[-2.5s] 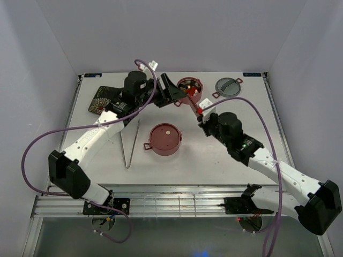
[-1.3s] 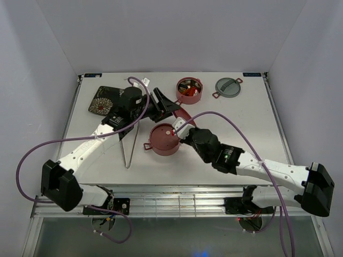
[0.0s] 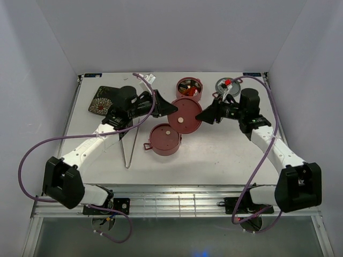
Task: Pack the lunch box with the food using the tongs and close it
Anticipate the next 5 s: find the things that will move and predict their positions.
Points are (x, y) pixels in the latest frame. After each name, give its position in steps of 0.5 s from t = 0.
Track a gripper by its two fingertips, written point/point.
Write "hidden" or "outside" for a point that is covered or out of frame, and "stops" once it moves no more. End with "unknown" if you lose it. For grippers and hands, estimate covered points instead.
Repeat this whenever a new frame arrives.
round dark red inner lid: (185, 116) (188, 91) (188, 76) (190, 82) (192, 85) stops
robot's left gripper: (176, 108)/(177, 108) (164, 100)/(177, 98) (143, 115)/(158, 112) (141, 118)/(157, 114) (143, 116)/(158, 113) (143, 118)/(158, 115) (143, 118)/(158, 115) (144, 118)/(159, 114) (145, 116)/(160, 113) (146, 119)/(160, 116) (145, 119)/(159, 116)
robot's right gripper: (196, 116)/(199, 113) (200, 89)/(201, 89) (199, 78)/(200, 78) (201, 84)/(201, 84) (197, 84)/(202, 87) (202, 83)/(210, 86) (203, 85)/(207, 86) (199, 87)/(202, 87) (195, 78)/(198, 77) (189, 87)/(192, 87) (190, 92)/(194, 91)

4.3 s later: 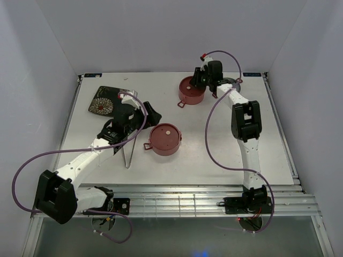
round dark red inner lid: (192, 87) (192, 87) (192, 88) (193, 90) (194, 90) (194, 90) (198, 102) (206, 122) (211, 142) stops
pink lunch box container: (192, 91) (192, 91) (192, 92) (193, 93) (194, 94) (194, 94) (198, 105) (206, 125) (211, 145) stops
robot's left gripper: (146, 119)/(160, 116) (145, 120)/(160, 117) (144, 119)/(158, 116) (144, 119)/(158, 115) (144, 120)/(158, 116) (145, 120)/(159, 117) (146, 120)/(160, 117) (148, 123)/(162, 120) (152, 130)/(167, 130) (143, 128)/(159, 128) (141, 126)/(157, 126)
robot's right gripper: (190, 83)/(193, 83) (189, 91)/(193, 91) (192, 94)/(195, 93) (194, 97)/(200, 96) (206, 89)/(213, 90) (204, 92)/(209, 92) (207, 95)/(207, 95) (221, 122)/(221, 122) (220, 131)/(232, 130) (205, 137)/(217, 134) (204, 142)/(216, 139)

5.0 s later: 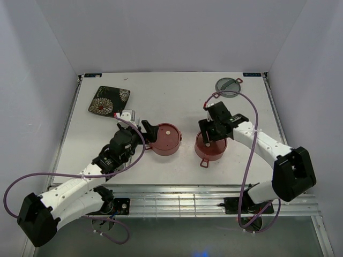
round dark red inner lid: (211, 142) (211, 142) (211, 142) (211, 143) (211, 143) (211, 143) (211, 143) (211, 143) (210, 143) (205, 140) (207, 134)
pink lunch box container: (211, 145) (211, 145) (211, 145) (211, 145) (210, 145) (210, 145) (210, 145) (211, 145) (210, 145) (205, 143) (205, 137)
robot's left gripper: (141, 126)/(157, 126) (141, 126)/(157, 126) (141, 126)/(157, 126) (141, 126)/(157, 126) (144, 125)/(160, 124) (144, 127)/(160, 127) (146, 127)/(162, 127) (153, 130)/(169, 130) (158, 131)/(174, 133) (156, 121)/(172, 120) (144, 117)/(160, 114)
robot's right gripper: (204, 141)/(216, 137) (201, 143)/(213, 140) (202, 136)/(214, 133) (204, 148)/(216, 145) (204, 140)/(215, 137) (208, 148)/(208, 148) (208, 130)/(210, 129) (219, 137)/(229, 137) (220, 142)/(225, 142) (220, 140)/(220, 141) (222, 137)/(222, 137)

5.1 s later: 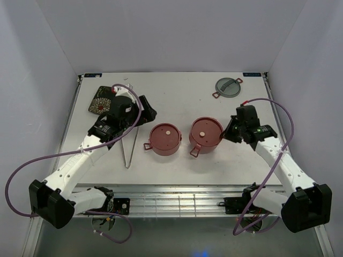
round dark red inner lid: (207, 132) (180, 130) (163, 126) (159, 128) (161, 129) (162, 129) (162, 129) stops
pink lunch box container: (205, 136) (179, 134) (163, 130) (159, 131) (161, 132) (162, 132) stops
robot's left gripper: (139, 117)/(155, 112) (127, 120)/(142, 113) (121, 124)/(137, 115) (125, 125)/(140, 118) (129, 124)/(144, 118) (132, 130)/(146, 125) (134, 129)/(148, 125) (137, 129)/(150, 125) stops
robot's right gripper: (221, 136)/(221, 136) (195, 134)/(195, 134) (177, 132)/(177, 132) (175, 134)/(176, 134) (174, 132)/(176, 134) (171, 115)/(182, 119) (172, 113)/(180, 109) (172, 120)/(178, 116) (172, 122)/(172, 122) (177, 126)/(177, 126) (179, 128)/(180, 128)

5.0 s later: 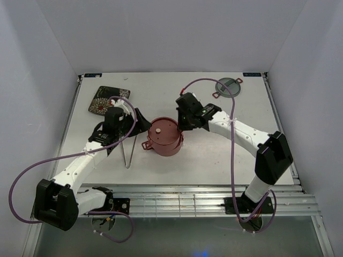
robot's right gripper: (179, 128)/(179, 128) (182, 129)/(182, 129) (183, 130)/(183, 130) (183, 131)/(183, 131) (181, 130)/(182, 130) (181, 129)/(182, 130) (179, 130)/(182, 130) (180, 128)/(182, 128) (179, 121)/(184, 120) (178, 124)/(180, 124) (176, 123)/(179, 123)

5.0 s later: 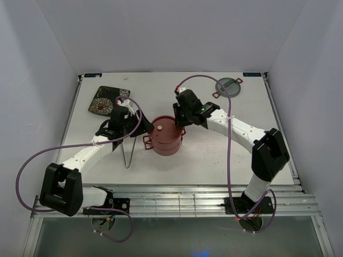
transparent grey lid with red latches: (228, 87) (228, 87) (228, 87) (228, 87) (228, 86) (226, 82) (206, 89) (177, 115) (168, 120) (166, 126) (165, 128)
robot's left gripper: (144, 130)/(153, 126) (140, 131)/(151, 127) (127, 116)/(142, 111) (130, 120)/(145, 116) (131, 119)/(146, 115) (131, 119)/(145, 115) (123, 111)/(139, 107) (118, 122)/(134, 119) (115, 125)/(131, 122) stops
robot's right gripper: (176, 123)/(179, 123) (181, 115)/(191, 114) (222, 75)/(234, 80) (225, 86)/(233, 92) (221, 79)/(225, 84) (221, 80)/(221, 80) (193, 85)/(193, 85) (164, 116)/(164, 116) (158, 117)/(159, 117) (156, 123)/(158, 124) (157, 122)/(161, 125)

